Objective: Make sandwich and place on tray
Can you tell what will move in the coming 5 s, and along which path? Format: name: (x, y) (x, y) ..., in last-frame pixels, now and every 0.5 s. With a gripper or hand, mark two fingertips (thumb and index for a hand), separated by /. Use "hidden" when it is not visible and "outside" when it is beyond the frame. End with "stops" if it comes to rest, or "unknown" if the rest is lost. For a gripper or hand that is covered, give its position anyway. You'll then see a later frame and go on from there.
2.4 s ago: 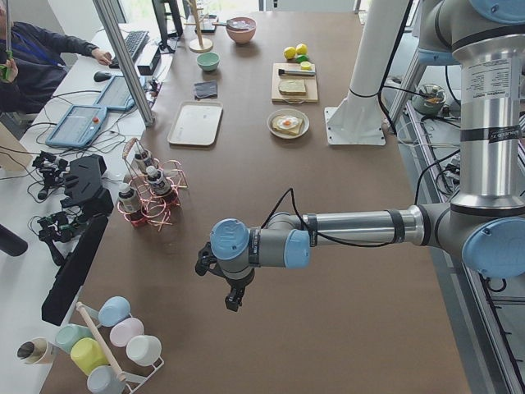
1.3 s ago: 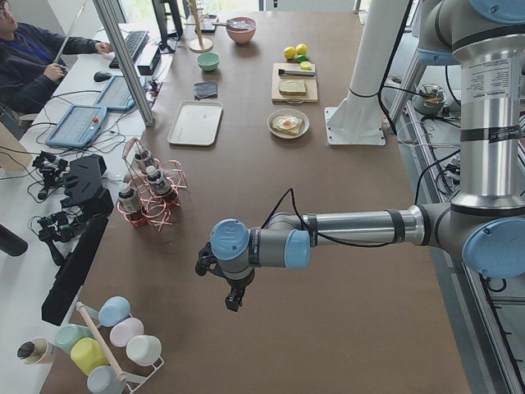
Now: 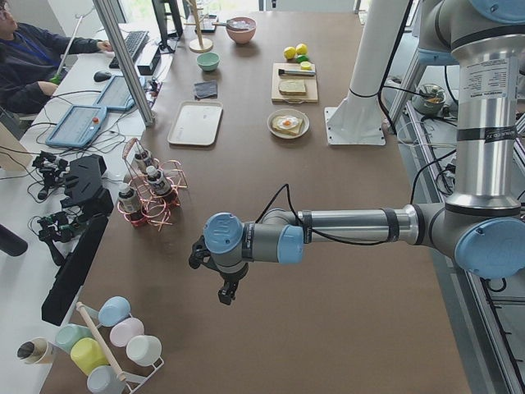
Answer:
robot's left gripper: (232, 296)/(244, 269) (203, 264)/(219, 239) (186, 219)/(206, 198) (200, 196)/(211, 174) (223, 168)/(228, 148) (241, 146)/(244, 127) (248, 138)/(251, 120) (250, 136)/(252, 118) stops
robot's right gripper: (274, 9)/(273, 3) (268, 7)/(264, 2) (263, 10)/(258, 4) (259, 18)/(257, 13) (255, 42)/(256, 36) (265, 60)/(267, 54) (285, 71)/(286, 66) (298, 78)/(297, 72) (302, 80)/(302, 77) stops

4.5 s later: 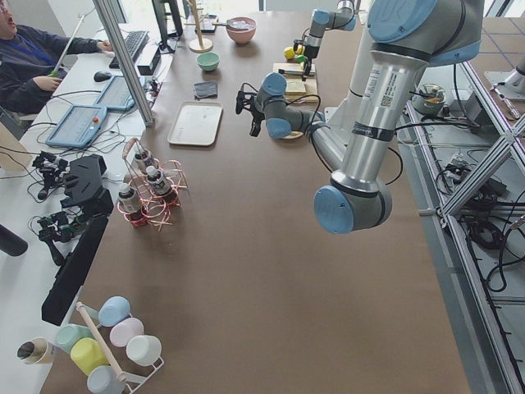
plain bread slice: (292, 87) (292, 87) (292, 87) (292, 87) (287, 79) (285, 82) (286, 96) (289, 107) (290, 115) (290, 117) hidden
hand on the left: (59, 79)/(62, 82) (57, 78)/(61, 82) (56, 78)/(60, 82) (54, 77)/(58, 82) (54, 78)/(59, 82) (54, 78)/(59, 82) (55, 77)/(59, 81) (54, 77)/(59, 82) (53, 76)/(58, 82) (50, 72)/(54, 78) (49, 67)/(54, 74)
robot's right gripper: (303, 82)/(302, 79) (303, 84)/(302, 80) (302, 85)/(302, 83) (300, 84)/(300, 83) (296, 76)/(296, 75) (292, 74)/(292, 73) (296, 94)/(297, 93) (301, 107)/(301, 107) (301, 110)/(301, 110) (299, 113)/(299, 113) (298, 115)/(299, 112)

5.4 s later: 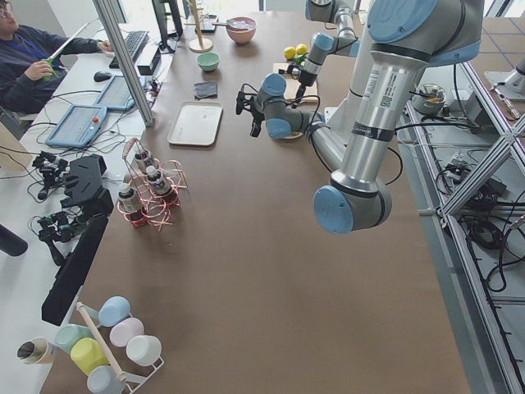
plain bread slice: hidden hidden hidden hidden hidden (285, 120) (285, 120) (285, 117) (275, 115) (263, 114) (247, 113)
round cream plate: (288, 124) (288, 124) (288, 124) (288, 124) (288, 124) (288, 124) (288, 124) (287, 121) (278, 119) (266, 118) (251, 116)
bread slice with fried egg: (288, 124) hidden hidden hidden hidden (288, 124) (288, 124) (287, 121) (278, 120) (266, 118) (251, 117)
hand on the left: (48, 64)/(53, 71) (50, 65)/(55, 72) (51, 65)/(56, 72) (51, 65)/(56, 72) (51, 66)/(56, 72) (52, 66)/(56, 73) (53, 69)/(57, 75) stops
robot's left gripper: (252, 135)/(254, 117) (258, 138)/(259, 119) (267, 140)/(268, 122) (277, 143)/(277, 126) (282, 145)/(283, 129) (286, 143)/(287, 136) (287, 141)/(287, 134) (285, 139)/(286, 135) (284, 136)/(284, 136) (271, 134)/(271, 133) (241, 129)/(241, 129)
robot's right gripper: (292, 110)/(295, 105) (266, 86)/(269, 78) (247, 49)/(246, 41) (251, 24)/(249, 16) (254, 19)/(251, 11) (254, 18)/(251, 10) (254, 18)/(251, 9) (253, 18)/(251, 10) (254, 18)/(253, 9) (258, 16)/(258, 7) (260, 10)/(259, 2)

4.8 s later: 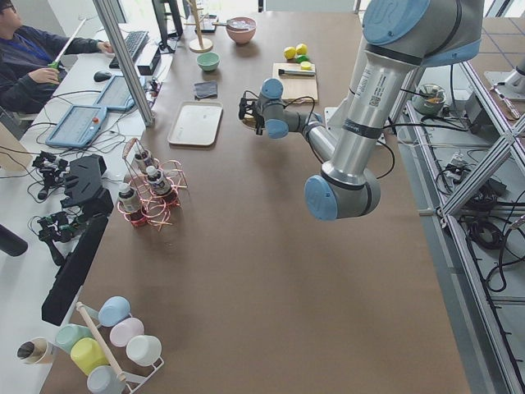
plain bread slice: (257, 113) (235, 112) (213, 111) (192, 109) (192, 112) stops
round cream plate: (260, 117) (239, 115) (217, 113) (196, 112) (196, 114) stops
bread slice with fried egg: (260, 117) (239, 116) (218, 114) (197, 112) (197, 115) stops
robot's left gripper: (256, 132)/(256, 131) (223, 129)/(223, 129) (198, 127)/(199, 127) (192, 125)/(193, 124) (194, 122)/(194, 121) (190, 122)/(191, 119) (187, 124)/(191, 109) (212, 130)/(216, 113) (231, 162)/(238, 145) (226, 211)/(239, 192) (219, 260)/(236, 236)
robot's right gripper: (260, 13)/(259, 5) (264, 7)/outside (271, 3)/outside (273, 2)/outside (274, 3)/outside stops

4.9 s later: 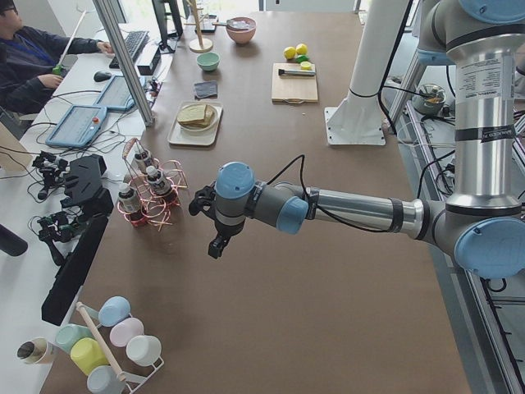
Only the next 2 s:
robot's left gripper: (219, 254)/(235, 231) (233, 302)/(252, 276) (243, 325)/(260, 296) (245, 324)/(258, 293) (247, 326)/(259, 294)

